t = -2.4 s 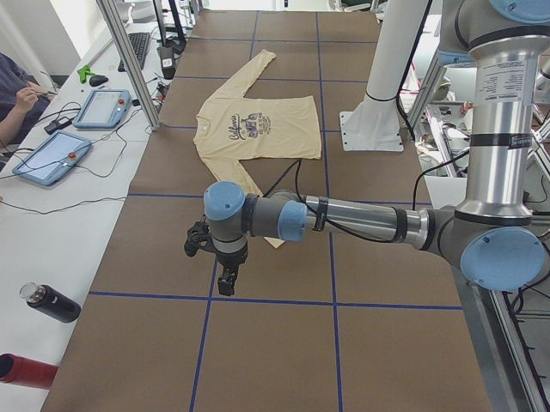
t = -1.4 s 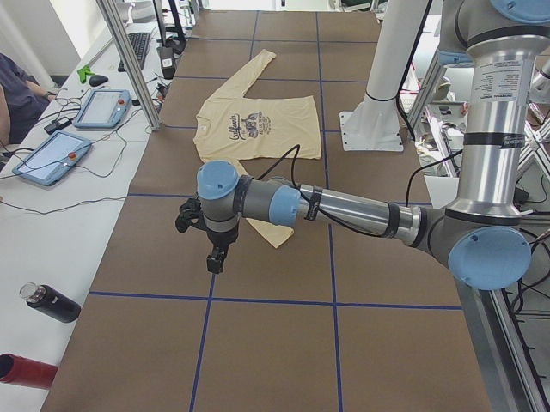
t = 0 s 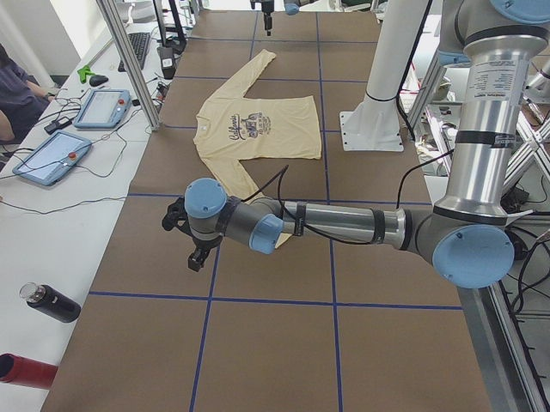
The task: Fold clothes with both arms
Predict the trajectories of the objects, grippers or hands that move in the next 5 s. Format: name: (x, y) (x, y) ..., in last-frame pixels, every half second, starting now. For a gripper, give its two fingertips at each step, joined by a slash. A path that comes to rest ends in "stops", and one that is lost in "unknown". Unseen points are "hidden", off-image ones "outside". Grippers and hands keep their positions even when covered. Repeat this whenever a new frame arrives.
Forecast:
robot's left gripper: (201, 264)/(217, 238) (201, 264)/(217, 238) (200, 262)/(217, 237) (200, 262)/(216, 236) (200, 262)/(216, 236) (199, 262)/(216, 236) (200, 262)/(216, 236) (201, 265)/(217, 239) (201, 271)/(217, 244) (203, 277)/(218, 250) (203, 278)/(217, 251)
robot's right gripper: (271, 34)/(268, 29) (267, 46)/(266, 41) (267, 53)/(265, 47) (268, 54)/(266, 48) (267, 55)/(266, 51) (265, 54)/(265, 54) (262, 53)/(262, 53) (251, 52)/(251, 52) (237, 53)/(237, 53) (222, 76)/(222, 76) (224, 110)/(224, 110)

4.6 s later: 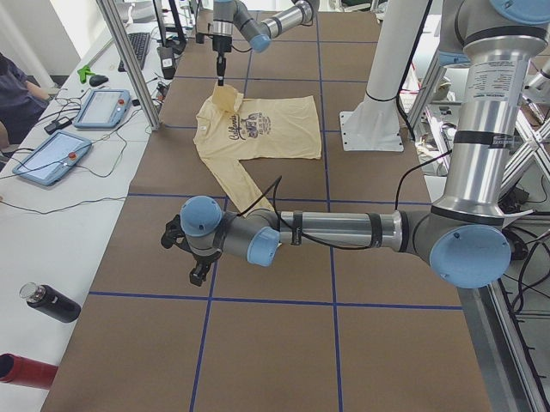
robot's left gripper: (203, 277)/(218, 250) (203, 278)/(217, 251) (202, 277)/(216, 250) (200, 276)/(215, 249) (196, 267)/(207, 239) (211, 253)/(217, 226) (230, 236)/(232, 212) (252, 234)/(252, 211) (270, 241)/(268, 220) (281, 241)/(280, 221) (285, 239)/(284, 220)
robot's right gripper: (221, 83)/(221, 83) (224, 112)/(224, 112) (226, 122)/(226, 122) (222, 123)/(224, 118) (222, 118)/(228, 112) (233, 103)/(238, 94) (248, 83)/(249, 72) (257, 70)/(256, 60) (264, 66)/(262, 56) stops

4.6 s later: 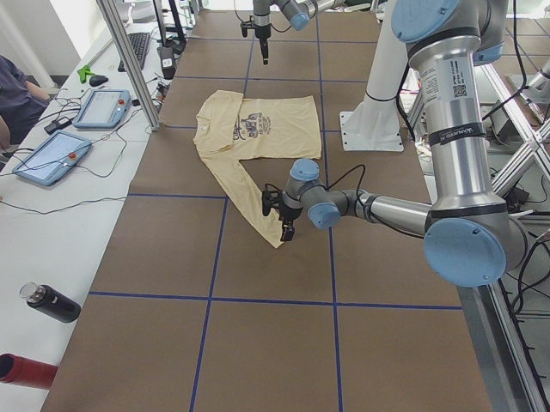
pale yellow long-sleeved shirt: (249, 140) (249, 140) (249, 140) (249, 140) (249, 140) (249, 140) (249, 139) (249, 138) (249, 134) (251, 131) (252, 128)
robot's left gripper: (282, 240)/(281, 221) (286, 239)/(284, 220) (286, 241)/(285, 223) (286, 243)/(285, 225) (286, 243)/(285, 229) (285, 235)/(285, 233) (285, 220)/(285, 220) (269, 188)/(269, 187) (239, 142)/(239, 141) (233, 95)/(233, 95) (242, 79)/(242, 79)

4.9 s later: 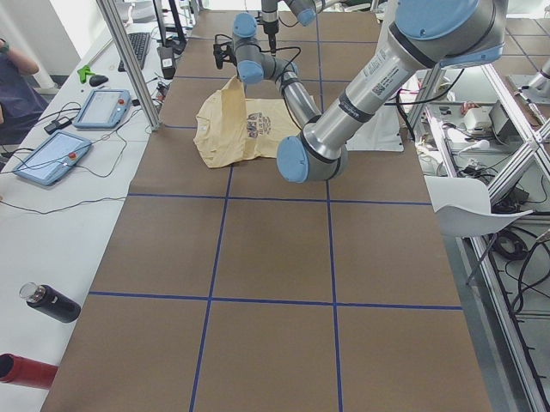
robot's left gripper: (240, 78)/(240, 77) (243, 90)/(243, 89) (248, 101)/(248, 100) (253, 97)/(254, 85) (251, 100)/(254, 83) (256, 114)/(258, 96) (269, 122)/(270, 102) (273, 133)/(275, 114) (274, 138)/(276, 119) stops
robot's right gripper: (274, 59)/(273, 50) (274, 60)/(273, 51) (274, 61)/(273, 51) (273, 61)/(272, 51) (272, 61)/(271, 52) (279, 72)/(279, 65) (293, 89)/(293, 81) (301, 95)/(300, 87) (306, 97)/(305, 89) (311, 100)/(309, 92) (312, 102)/(311, 96)

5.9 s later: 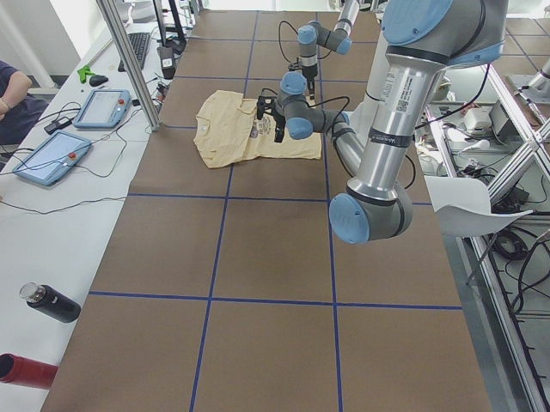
robot's left gripper: (276, 141)/(278, 122) (278, 145)/(279, 126) (298, 157)/(296, 139) (322, 156)/(318, 140) (324, 158)/(321, 145) (320, 158)/(316, 146) (317, 159)/(313, 147) (318, 159)/(314, 148) (319, 160)/(316, 149) stops

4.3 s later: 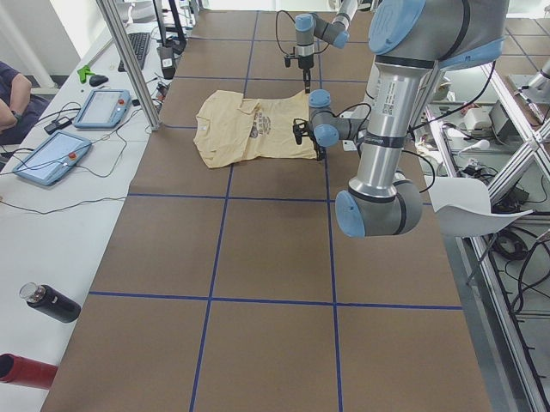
pale yellow long-sleeved shirt: (253, 128) (253, 128) (253, 128) (255, 127) (256, 125) (267, 125) (272, 126) (262, 127) (252, 128) stops
robot's left gripper: (319, 160)/(316, 150) (319, 159)/(316, 152) (318, 156)/(317, 154) (316, 151)/(316, 151) (325, 149)/(325, 149) (348, 143)/(348, 143) (333, 136)/(333, 136) (293, 125)/(293, 125) (261, 124)/(261, 124) (242, 138)/(242, 138) (232, 143)/(232, 143)
robot's right gripper: (308, 93)/(308, 93) (308, 93)/(308, 93) (308, 92)/(307, 92) (307, 91)/(307, 91) (313, 86)/(313, 86) (328, 79)/(328, 79) (318, 78)/(318, 77) (286, 69)/(286, 69) (256, 64)/(257, 64) (237, 74)/(237, 74) (233, 84)/(233, 84)

